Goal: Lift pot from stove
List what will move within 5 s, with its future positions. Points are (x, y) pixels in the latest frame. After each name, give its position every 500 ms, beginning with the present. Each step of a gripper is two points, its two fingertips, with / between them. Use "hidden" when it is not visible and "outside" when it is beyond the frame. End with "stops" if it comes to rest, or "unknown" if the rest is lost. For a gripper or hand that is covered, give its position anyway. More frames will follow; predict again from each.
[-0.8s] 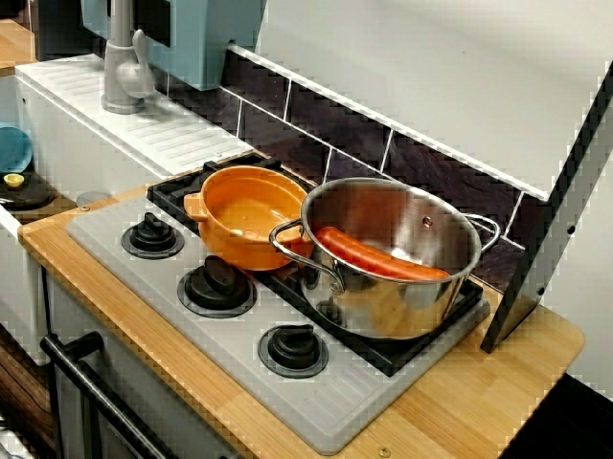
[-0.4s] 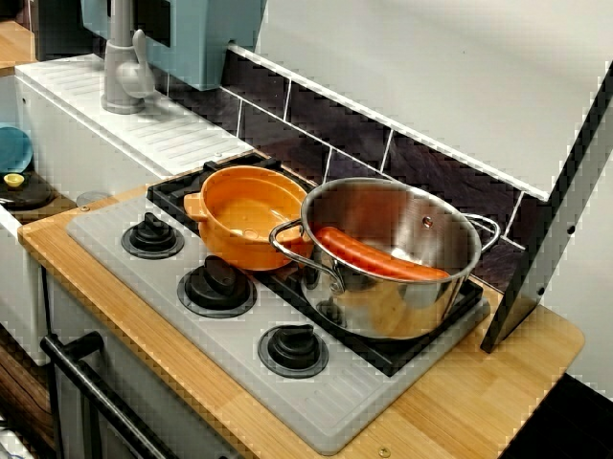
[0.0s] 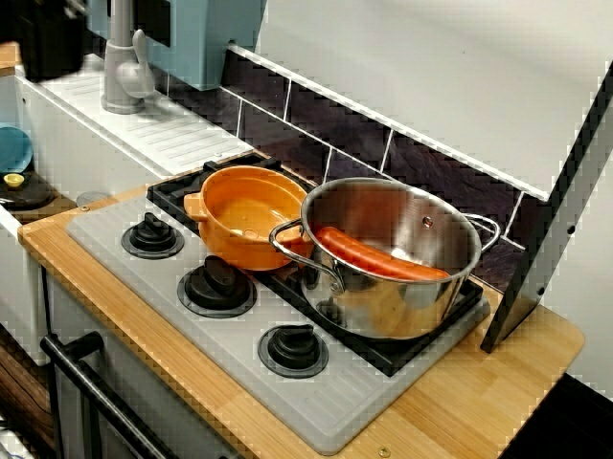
black robot gripper: (0, 44)/(45, 78) (63, 71)/(114, 104) (118, 88)/(167, 120) (157, 79)/(196, 109) (190, 84)/(232, 113) (190, 84)/(233, 113) (191, 84)/(233, 113) (221, 106)/(261, 137) (231, 122)/(269, 154) (232, 133)/(267, 165) (229, 138)/(265, 171)

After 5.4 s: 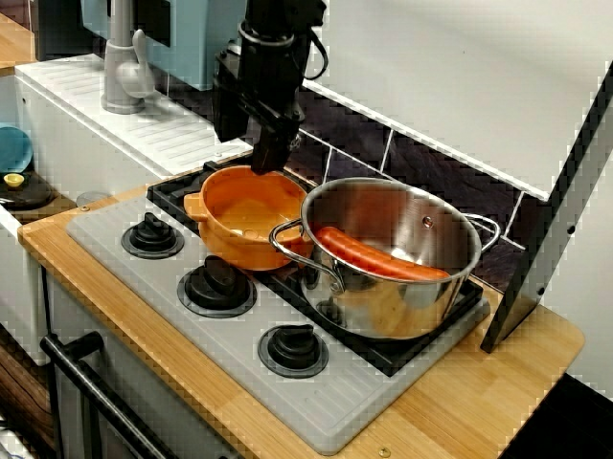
orange ceramic pot: (254, 217) (254, 217) (254, 217) (255, 216) (259, 212) (263, 208) (272, 169) (277, 142) (280, 121) (280, 105) (283, 87)
black robot gripper: (227, 141)/(263, 174) (227, 153)/(261, 186) (221, 161)/(254, 196) (221, 180)/(250, 209) (229, 192)/(239, 204) (227, 186)/(237, 197) (229, 149)/(241, 161) (232, 123)/(246, 135) (235, 102)/(249, 114) (235, 86)/(251, 99) (238, 69)/(254, 81)

